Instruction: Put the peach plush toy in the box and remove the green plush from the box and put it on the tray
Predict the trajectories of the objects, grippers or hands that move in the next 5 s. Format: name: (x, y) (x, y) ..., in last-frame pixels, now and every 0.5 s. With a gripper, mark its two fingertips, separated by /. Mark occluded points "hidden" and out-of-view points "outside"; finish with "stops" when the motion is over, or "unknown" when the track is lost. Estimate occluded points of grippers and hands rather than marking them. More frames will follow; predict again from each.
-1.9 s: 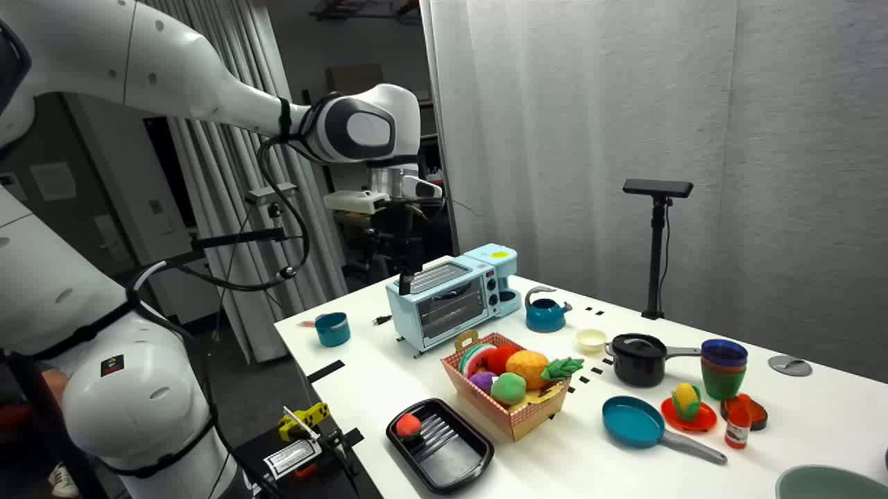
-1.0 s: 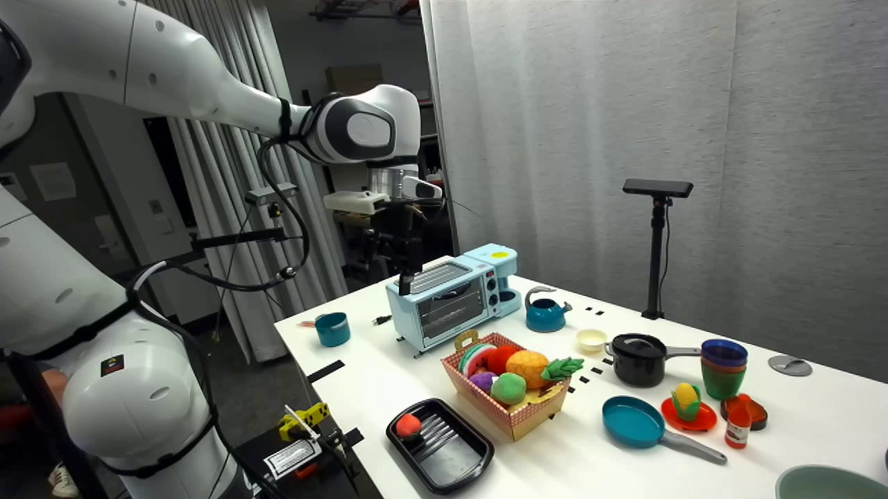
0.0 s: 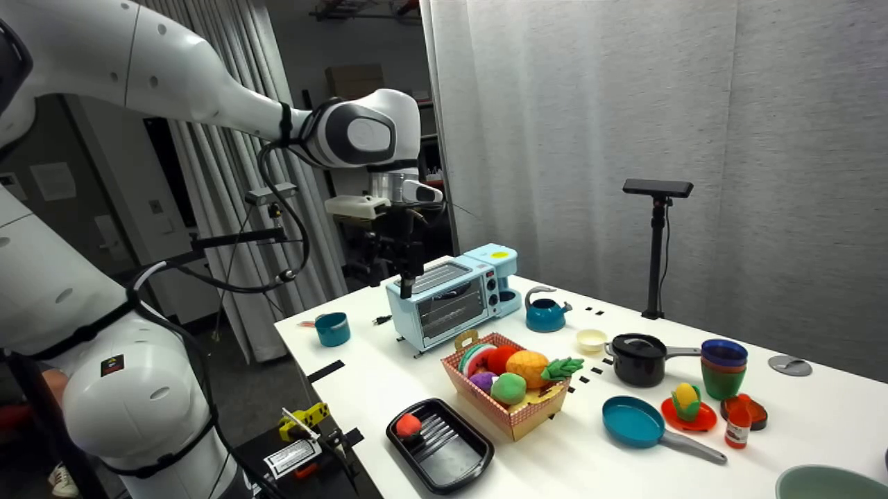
gripper: (407, 298)/(378, 287) (417, 313)/(388, 303) (418, 317)/(389, 307) (430, 340)/(401, 329) (433, 377)/(405, 363) (434, 377)/(406, 363) (433, 381)/(405, 366) (435, 412)/(408, 395) (432, 433)/(406, 414) (425, 441)/(400, 422) (417, 440)/(403, 430)

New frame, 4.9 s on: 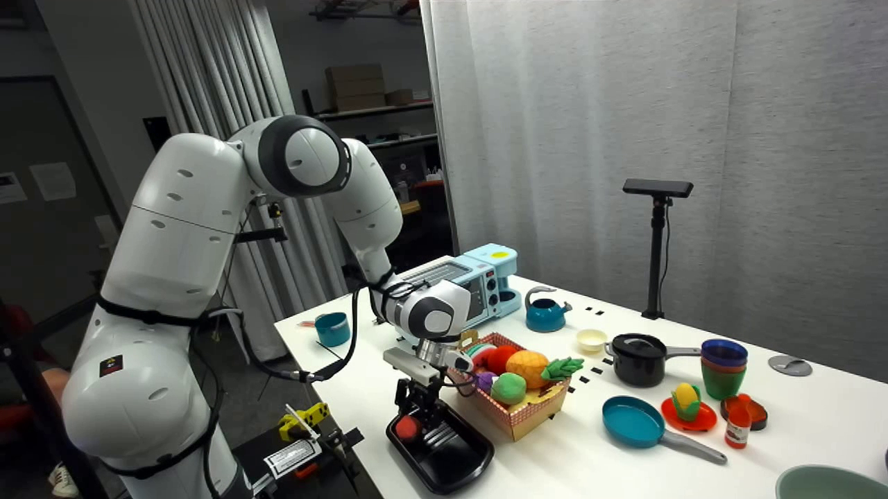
red peach plush toy: (408, 427) (406, 427) (404, 421) (414, 384) (436, 355) (459, 348) (480, 343) (476, 351) (472, 359) (469, 366) (469, 366)
gripper: (419, 441)/(401, 427) (412, 439)/(406, 434) (409, 435)/(404, 431) (419, 394)/(413, 392) (451, 344)/(446, 342) (481, 333)/(475, 332) (489, 348)/(483, 346) (491, 359)/(472, 353) (496, 365)/(470, 355) (517, 369)/(490, 357) (522, 385)/(495, 372)

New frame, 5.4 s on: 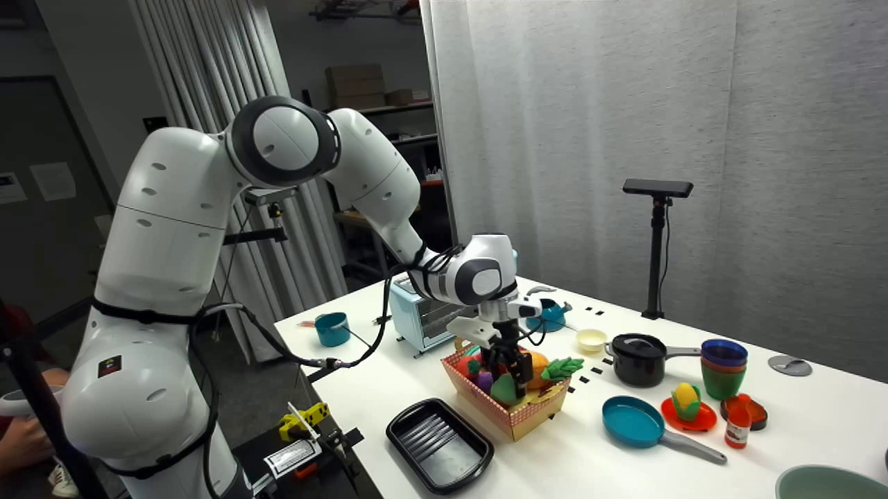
green pear plush toy: (508, 390) (503, 388) (485, 383) (460, 375) (447, 387) (439, 409) (452, 438) (447, 445) (436, 445) stops
gripper: (521, 396)/(499, 384) (512, 396)/(503, 391) (485, 381)/(480, 378) (466, 368)/(461, 367) (445, 393)/(440, 391) (443, 412)/(438, 408) (451, 421)/(434, 405) (470, 415)/(447, 395) (486, 413)/(462, 394) (480, 417)/(456, 397) (451, 416)/(428, 397)

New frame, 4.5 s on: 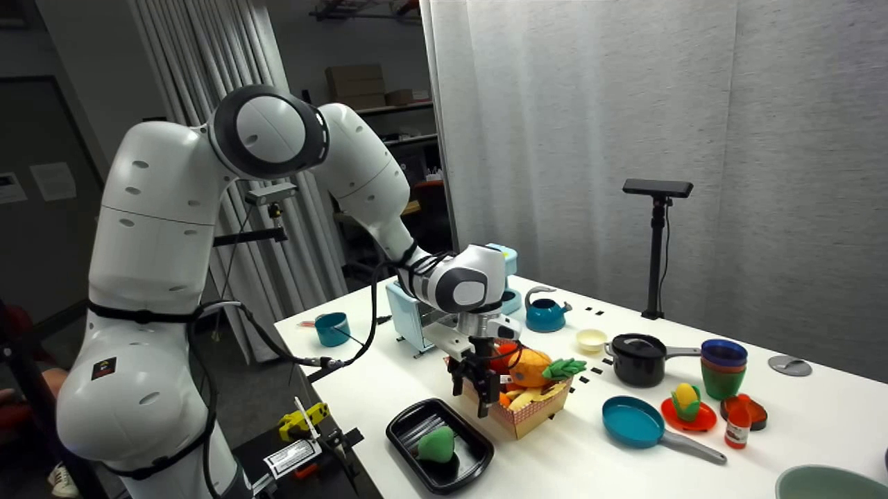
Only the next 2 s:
gripper: (482, 416)/(458, 396) (452, 418)/(429, 398) (446, 388)/(421, 373) (448, 355)/(423, 344) (450, 347)/(425, 337)

